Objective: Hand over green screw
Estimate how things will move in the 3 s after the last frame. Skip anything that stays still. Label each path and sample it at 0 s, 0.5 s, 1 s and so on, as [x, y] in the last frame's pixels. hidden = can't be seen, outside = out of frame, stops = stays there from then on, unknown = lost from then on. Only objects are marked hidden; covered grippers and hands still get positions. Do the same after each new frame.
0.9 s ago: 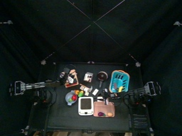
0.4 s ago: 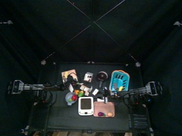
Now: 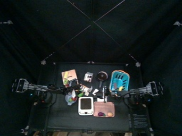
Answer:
green screw: [81, 90] [87, 93] [88, 94] stops
robot's left gripper: [80, 91] [86, 95] [88, 95] stops

